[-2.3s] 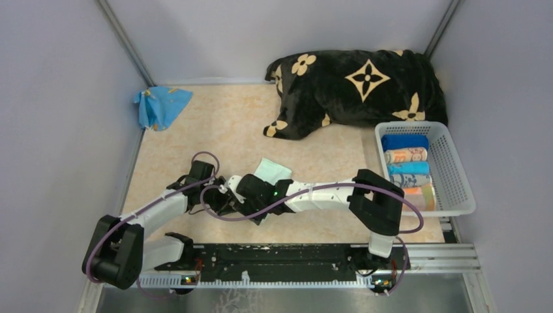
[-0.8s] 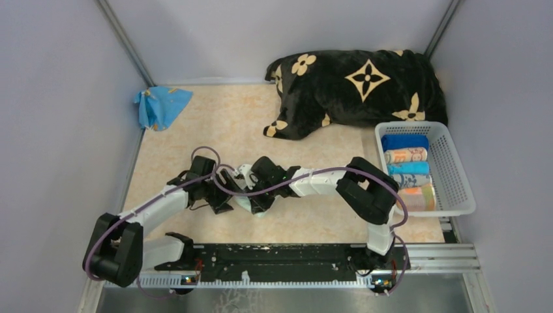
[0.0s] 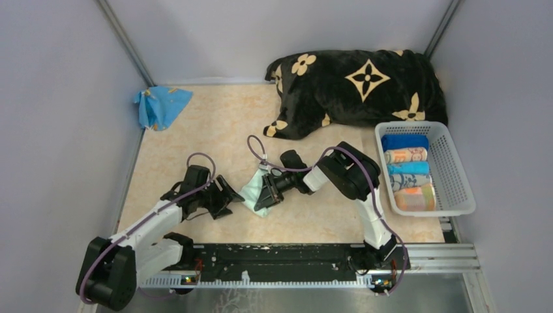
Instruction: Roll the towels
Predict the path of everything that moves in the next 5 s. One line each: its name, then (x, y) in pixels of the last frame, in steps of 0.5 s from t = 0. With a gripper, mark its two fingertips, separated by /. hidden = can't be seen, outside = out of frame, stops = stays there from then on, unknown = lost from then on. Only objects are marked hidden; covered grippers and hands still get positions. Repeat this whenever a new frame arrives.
robot's left gripper: (233, 211)/(244, 199) (239, 205)/(247, 197) (239, 205)/(247, 196) (239, 205)/(247, 195) (238, 204)/(247, 192) (226, 203)/(240, 188) (235, 206)/(246, 194) (242, 202)/(248, 195) (243, 201)/(249, 194) (242, 201)/(249, 194) (236, 201)/(247, 190)
robot's right gripper: (255, 209)/(255, 210) (256, 206)/(259, 206) (253, 208)/(260, 200) (257, 212)/(263, 202) (261, 206)/(262, 204) (257, 207)/(257, 206) (257, 210)/(258, 210) (257, 207)/(263, 205) (256, 210)/(264, 197) (257, 212)/(262, 200) (261, 203)/(262, 201)

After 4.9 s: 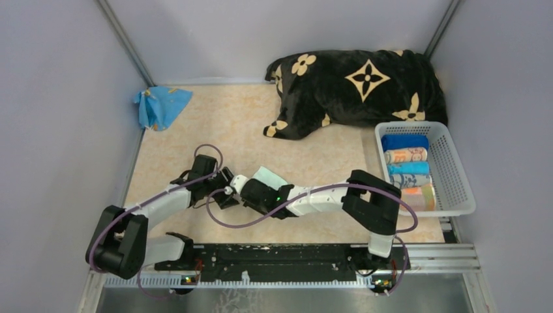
mint green towel: (263, 190) (263, 193) (263, 195) (264, 195) (264, 194) (264, 193) (259, 196) (259, 198) (259, 200) (256, 201) hidden
robot's left gripper: (238, 201)/(248, 191) (233, 199)/(245, 187) (244, 201)/(254, 192) (249, 199)/(257, 192) (250, 198)/(258, 191) (250, 198)/(260, 189) (235, 195)/(249, 182) (238, 204)/(251, 193) (243, 203)/(252, 194) stops
robot's right gripper: (261, 203)/(262, 201) (261, 206)/(263, 205) (264, 206)/(265, 206) (269, 202)/(277, 197) (261, 211)/(270, 197) (268, 208)/(272, 201) (261, 209)/(264, 205) (260, 210)/(262, 209) (261, 206)/(270, 201) (256, 213)/(264, 197) (261, 208)/(266, 197)

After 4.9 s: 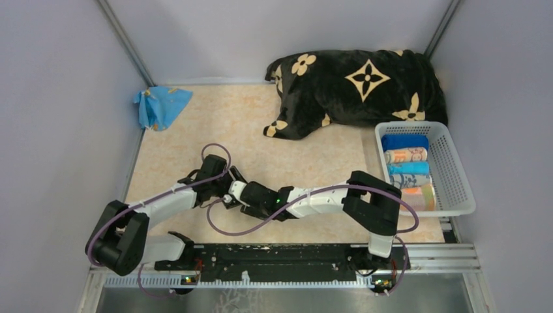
mint green towel: hidden (253, 202) (253, 204) (284, 177) hidden (442, 143) (441, 147) hidden hidden hidden hidden
robot's left gripper: (243, 202)/(255, 191) (233, 205)/(247, 192) (230, 207)/(244, 192) (211, 175)/(229, 161) (187, 150)/(212, 143) (188, 153)/(214, 149) stops
robot's right gripper: (261, 209)/(266, 197) (258, 207)/(262, 200) (255, 209)/(259, 205) (278, 193)/(283, 188) (366, 145)/(374, 144) (436, 146)/(444, 145) (441, 152)/(448, 151) (427, 163)/(435, 162) (421, 157)/(428, 156) (424, 158)/(431, 156) (426, 157)/(434, 155)

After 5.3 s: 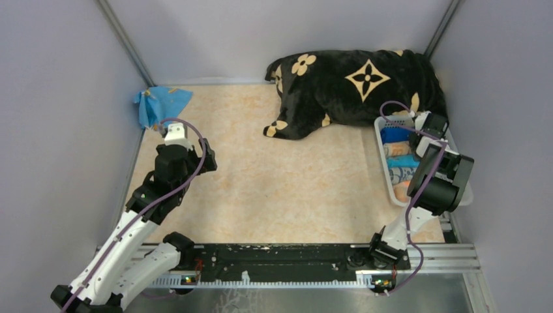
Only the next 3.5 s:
robot's left gripper: (186, 155)/(212, 151) (185, 155)/(212, 151) (185, 155)/(211, 151) (186, 156)/(212, 152) (182, 153)/(209, 149) (169, 150)/(196, 144) (165, 153)/(191, 146) unknown
robot's right gripper: (423, 157)/(439, 153) (430, 143)/(448, 140) (426, 149)/(437, 146) (424, 151)/(436, 149) (434, 131)/(455, 134) (398, 129)/(425, 135) (383, 141)/(411, 145) unknown

